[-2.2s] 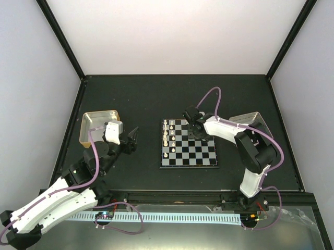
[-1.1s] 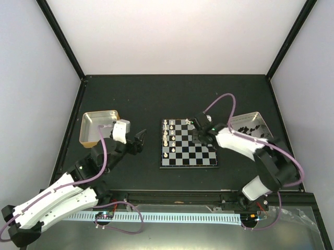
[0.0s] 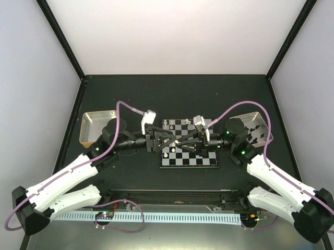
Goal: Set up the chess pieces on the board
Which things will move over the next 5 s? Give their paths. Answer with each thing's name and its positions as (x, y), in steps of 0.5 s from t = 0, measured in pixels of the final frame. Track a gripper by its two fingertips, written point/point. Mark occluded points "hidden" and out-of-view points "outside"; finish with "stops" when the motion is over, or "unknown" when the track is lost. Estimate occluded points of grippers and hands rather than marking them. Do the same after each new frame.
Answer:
white chess bishop: (176, 142) (177, 143) (168, 140) hidden hidden hidden hidden hidden hidden (166, 150) (166, 150)
robot's left gripper: (172, 134)/(175, 138) (176, 140)/(177, 140) (167, 136)/(167, 136) (157, 142)/(158, 142) (162, 147)/(163, 148) (163, 149)/(164, 149) (163, 148)/(164, 148) (163, 147)/(166, 148) (161, 143)/(170, 145) (145, 130)/(157, 132) (133, 131)/(145, 132)
robot's right gripper: (178, 145)/(177, 142) (178, 145)/(177, 143) (181, 147)/(185, 136) (192, 138)/(204, 138) (197, 143)/(209, 145) (196, 144)/(208, 146) (195, 145)/(208, 147) (195, 145)/(208, 148) (194, 144)/(207, 146) (190, 131)/(201, 132) (192, 129)/(200, 129)

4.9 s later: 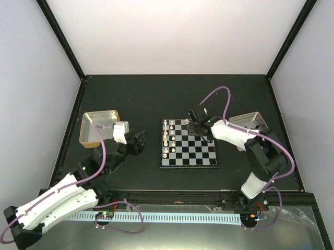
white chess pawn: hidden hidden hidden hidden (185, 128) (177, 139) (177, 139) (177, 140) hidden hidden hidden
robot's left gripper: (134, 130)/(146, 132) (133, 131)/(145, 133) (133, 132)/(145, 134) (135, 133)/(147, 135) (150, 131)/(159, 135) (170, 135)/(173, 138) (178, 140)/(179, 140) (178, 140)/(179, 141) (175, 140)/(176, 140) (172, 147)/(172, 147) (172, 156)/(173, 157)
robot's right gripper: (191, 129)/(200, 129) (192, 130)/(199, 130) (194, 129)/(197, 129) (196, 130)/(198, 130) (183, 130)/(185, 129) (180, 142)/(180, 140) (179, 144)/(179, 142) (179, 144)/(179, 142) (178, 143)/(181, 135) (190, 128)/(201, 127) (196, 133)/(208, 136)

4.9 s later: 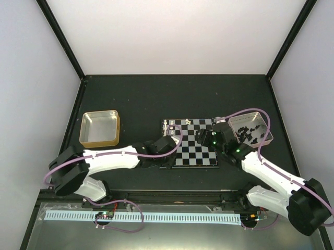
robot's left gripper: (173, 156)/(174, 156) (175, 152)/(176, 153) (172, 153)/(175, 155) (169, 149)/(177, 153) (163, 136)/(173, 140) (133, 129)/(146, 132) (132, 131)/(146, 133) (134, 133)/(147, 135) (135, 134)/(148, 136) stops
robot's right gripper: (196, 132)/(208, 135) (197, 133)/(208, 136) (197, 134)/(208, 137) (197, 134)/(208, 137) (194, 135)/(206, 137) (188, 129)/(199, 130) (184, 119)/(191, 119) (186, 123)/(189, 123) (186, 127)/(192, 127) (182, 123)/(187, 121) (183, 124)/(184, 123)

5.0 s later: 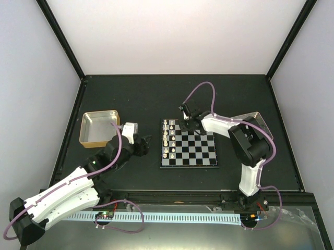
white chess rook: hidden (176, 132) hidden hidden (174, 135) (173, 131) (172, 128) (172, 128) (172, 126) (169, 151) hidden
white chess pawn: hidden hidden hidden hidden (184, 123) (184, 122) (185, 121) (186, 120) (190, 119) stops
robot's left gripper: (138, 135)/(151, 137) (152, 137)/(162, 138) (170, 140)/(176, 140) (173, 140)/(176, 140) (174, 136)/(175, 136) (171, 126)/(171, 126) (171, 123)/(171, 123) (171, 123)/(171, 123) (162, 125)/(166, 126) (125, 125)/(138, 126) (116, 128)/(131, 129)
robot's right gripper: (183, 124)/(184, 124) (178, 130)/(179, 129) (172, 143)/(173, 141) (173, 144)/(173, 142) (175, 142)/(179, 134) (179, 128)/(178, 127) (177, 126)/(175, 126) (173, 127)/(172, 127) (174, 126)/(174, 126) (171, 154)/(173, 153) (166, 163)/(167, 162)

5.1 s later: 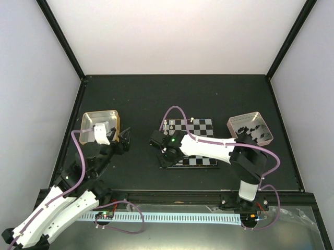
white chess pawn: (192, 119) (189, 119) (189, 119) (189, 119) hidden hidden hidden hidden hidden (170, 135) hidden
robot's left gripper: (115, 129)/(130, 129) (113, 129)/(129, 129) (113, 129)/(129, 129) (113, 129)/(129, 129) (119, 130)/(134, 130) (127, 131)/(141, 131) (129, 130)/(143, 131) (130, 131)/(144, 132) (149, 132)/(159, 136) (165, 135)/(171, 137) (170, 137)/(172, 137)
robot's right gripper: (167, 163)/(168, 162) (165, 162)/(169, 161) (165, 162)/(167, 161) (162, 158)/(169, 156) (187, 130)/(197, 130) (187, 125)/(194, 125) (188, 121)/(190, 121) (190, 123)/(190, 123) (177, 128)/(178, 127) (171, 138)/(171, 137) (171, 141)/(171, 140)

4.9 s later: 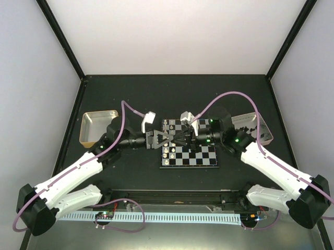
white chess pawn: hidden (171, 132) (169, 128) (168, 127) (168, 126) (177, 140) hidden hidden hidden (173, 162) (173, 162)
robot's left gripper: (170, 136)/(172, 137) (171, 135)/(171, 136) (167, 125)/(168, 125) (167, 123)/(167, 123) (166, 123)/(167, 123) (143, 128)/(153, 127) (127, 131)/(142, 130) (126, 131)/(142, 131) stops
robot's right gripper: (171, 140)/(171, 140) (171, 140)/(172, 138) (172, 130)/(172, 130) (169, 126)/(168, 127) (170, 126)/(170, 126) (175, 137)/(176, 137) (182, 159)/(182, 159) (173, 161)/(174, 161) (173, 161)/(175, 160) (171, 160)/(174, 159) (174, 142)/(187, 140)

